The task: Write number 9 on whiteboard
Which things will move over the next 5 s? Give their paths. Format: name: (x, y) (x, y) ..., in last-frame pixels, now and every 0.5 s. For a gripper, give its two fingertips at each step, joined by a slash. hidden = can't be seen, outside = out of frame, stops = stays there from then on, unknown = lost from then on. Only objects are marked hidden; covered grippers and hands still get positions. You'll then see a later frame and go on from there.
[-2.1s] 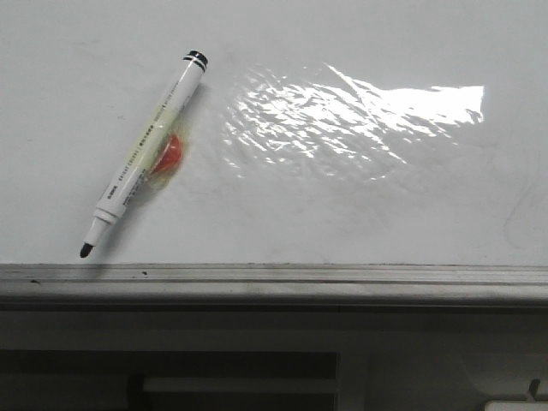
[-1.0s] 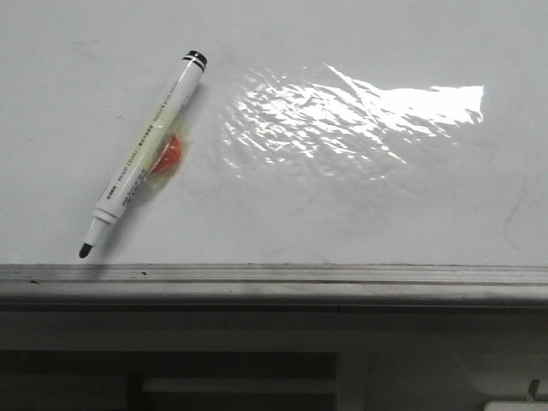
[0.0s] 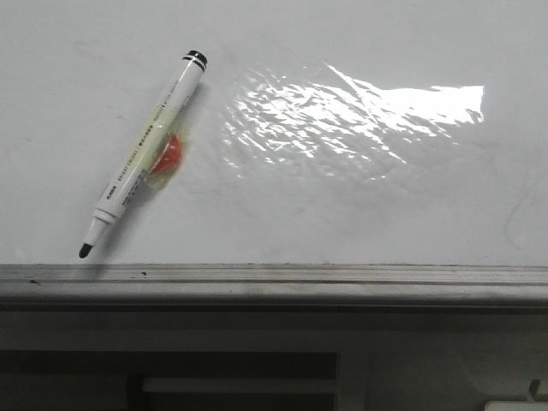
white marker with taped red magnet: (146, 153) (146, 153) (146, 153) (146, 153) (146, 153) (146, 153) (146, 153) (153, 153) (209, 114) (245, 123) (255, 129)
left gripper: outside outside outside outside (7, 123)/(0, 107) (100, 188)/(63, 166) (140, 218)/(102, 197) (144, 216)/(110, 200) (184, 201)/(150, 172) (208, 222)/(177, 180) (203, 221)/(179, 178)
right gripper: outside outside outside outside outside outside outside outside (542, 82)/(546, 98) (335, 69)/(412, 74) (251, 77)/(315, 76)

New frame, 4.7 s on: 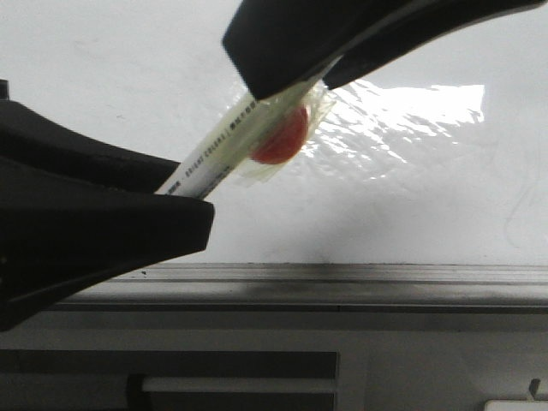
white marker with taped red magnet: (249, 127) (259, 131) (331, 27) (347, 2) (313, 51) (337, 80) (269, 100) (234, 104) (218, 84) (167, 95) (129, 124)
left gripper: (211, 226)/(180, 183) (199, 218)/(179, 175) (57, 97)/(34, 87) (38, 97)/(13, 86) (39, 98)/(14, 87) (39, 98)/(15, 88) (142, 150)/(116, 115) (205, 205)/(169, 163) (210, 184)/(171, 157) (165, 178)/(131, 160) (137, 193)/(95, 160)
right gripper: (241, 71)/(322, 73) (259, 81)/(311, 79) outside outside (311, 10)/(348, 14) (334, 33)/(372, 37) (263, 49)/(313, 52) (227, 43)/(285, 51) (175, 22)/(295, 61) (167, 19)/(297, 63) (173, 24)/(298, 66)

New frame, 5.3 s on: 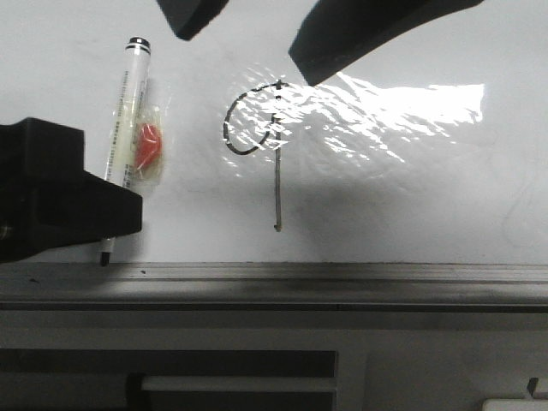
left gripper: (141, 214)/(84, 152) (153, 208)/(93, 137) (111, 142)/(67, 129) (77, 90)/(46, 122) outside outside outside outside outside outside outside
right gripper: (178, 30)/(301, 69) (182, 37)/(304, 74) (193, 16)/(303, 63) (201, 0)/(302, 53) outside outside outside outside outside outside outside

